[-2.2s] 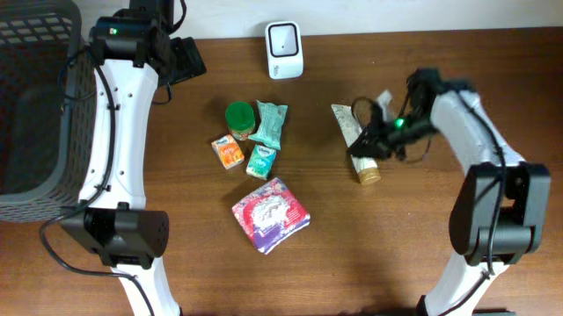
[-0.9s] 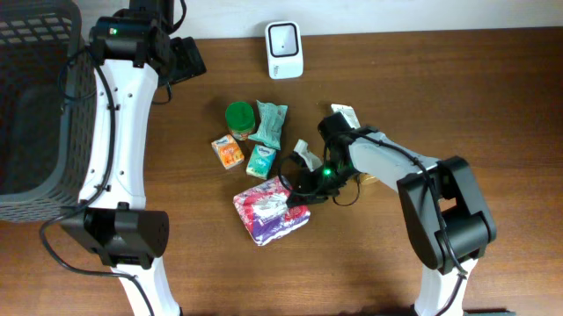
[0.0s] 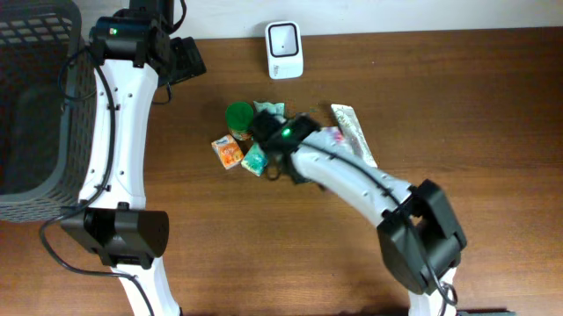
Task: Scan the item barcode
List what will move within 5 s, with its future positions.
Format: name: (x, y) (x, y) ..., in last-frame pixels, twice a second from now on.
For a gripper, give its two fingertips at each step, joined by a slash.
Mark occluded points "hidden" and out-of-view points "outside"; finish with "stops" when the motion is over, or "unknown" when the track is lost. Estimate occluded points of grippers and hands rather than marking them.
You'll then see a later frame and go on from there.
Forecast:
pink and purple packet: (318, 153) (310, 164) (302, 176) (294, 178) (303, 177) (305, 177) (306, 168) (309, 123) (325, 94) (360, 89) (394, 84)
robot's right gripper: (320, 162)/(325, 160) (299, 139)/(326, 132) (313, 157)/(330, 155) (309, 172)/(315, 172) (326, 171)/(331, 172) (322, 150)/(342, 155) (311, 156)/(330, 158) (312, 149)/(312, 149) (322, 41)/(322, 41) (297, 49)/(297, 49) (333, 57)/(334, 57)

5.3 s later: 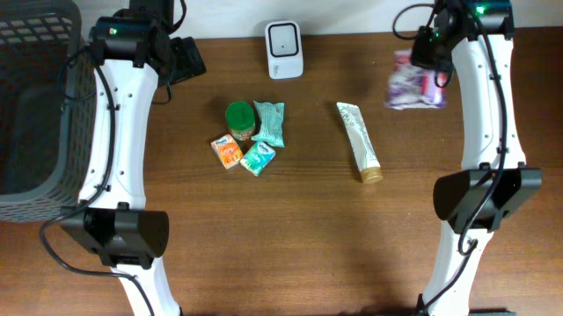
pink and purple packet: (415, 81) (408, 109) (401, 125) (398, 125) (394, 124) (369, 105) (319, 58) (305, 25) (433, 43) (493, 78) (501, 97)
robot's right gripper: (435, 64)/(435, 64) (445, 107)/(448, 107) (392, 70)/(436, 76) (413, 114)/(436, 126) (403, 133)/(416, 140) (400, 72)/(401, 73) (302, 18)/(302, 18) (292, 33)/(292, 33) (438, 39)/(438, 39) (520, 87)/(522, 96) (512, 76)/(522, 102)

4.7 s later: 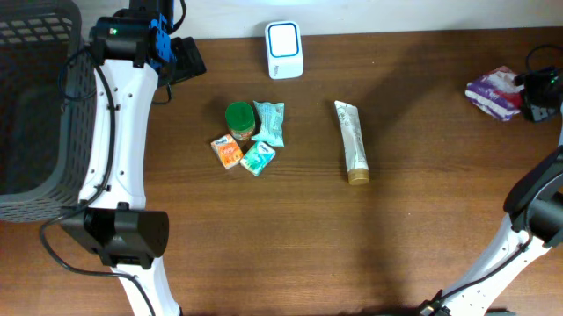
white tube with gold cap: (352, 142) (352, 142) (352, 142) (352, 142) (352, 142) (353, 141) (347, 138) (345, 138) (356, 137) (373, 135) (373, 137)
robot's right gripper: (510, 85)/(517, 106) (479, 61)/(498, 91) (341, 114)/(376, 113) (327, 137)/(351, 131) (334, 141)/(352, 135) (352, 145)/(357, 144) (343, 125)/(348, 125) (332, 127)/(345, 124) (341, 141)/(356, 135) (358, 133)/(374, 128) (362, 139)/(379, 133)

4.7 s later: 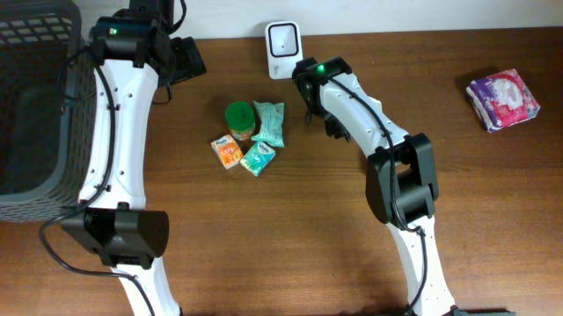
white tube with gold cap: (373, 136) (373, 137) (361, 137) (339, 147) (338, 152) (340, 151) (341, 151) (348, 150) (328, 136) (356, 147) (359, 147)
robot's right gripper: (357, 130)/(375, 124) (371, 137)/(382, 134) (357, 136)/(357, 136) (323, 145)/(323, 145) (367, 126)/(375, 130) (338, 144)/(351, 140) (332, 155)/(343, 149) (346, 151)/(346, 151) (326, 135)/(326, 135) (368, 135)/(380, 143) (358, 135)/(388, 144)

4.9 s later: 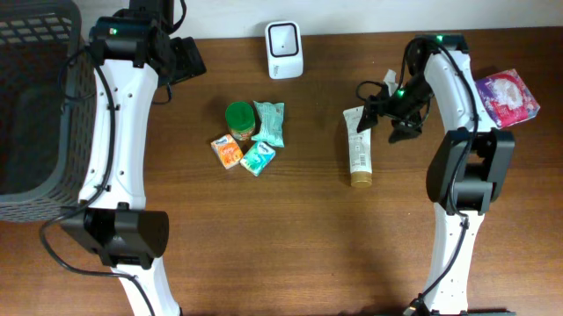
white tube with gold cap: (359, 147) (362, 148) (341, 107) (321, 67) (302, 45) (345, 86) (376, 132) (367, 147) (365, 147) (351, 133) (304, 65)
robot's right gripper: (359, 133)/(388, 142) (354, 138)/(371, 144) (346, 128)/(346, 128) (316, 43)/(316, 43) (290, 34)/(290, 34) (355, 74)/(355, 74) (382, 134)/(390, 133) (359, 107)/(385, 105) (370, 144)/(389, 152) (361, 142)/(361, 142) (317, 27)/(318, 27)

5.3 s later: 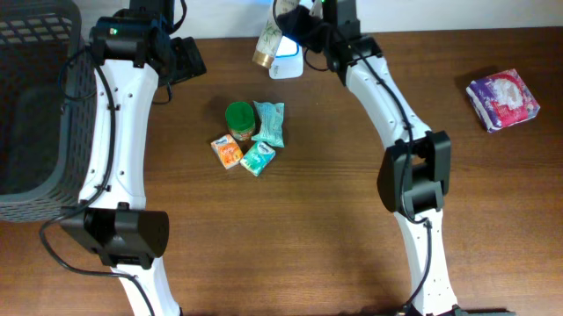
pink and purple packet: (502, 100) (502, 100) (502, 100) (520, 104) (533, 107) stops
white tube with gold cap: (276, 25) (331, 36) (413, 73) (485, 110) (494, 116) stops
light teal pouch: (269, 124) (269, 124) (269, 124) (269, 124) (269, 124) (287, 129) (309, 136) (325, 142) (314, 144) stops
robot's right gripper: (282, 22)/(282, 22) (316, 34)/(316, 34) (484, 89)/(484, 89) (490, 107)/(496, 107) (387, 53)/(427, 54) (274, 102)/(302, 109) (265, 124)/(283, 129) (322, 130)/(344, 133) (314, 139)/(341, 129) (320, 151)/(335, 143) (315, 126)/(316, 126)

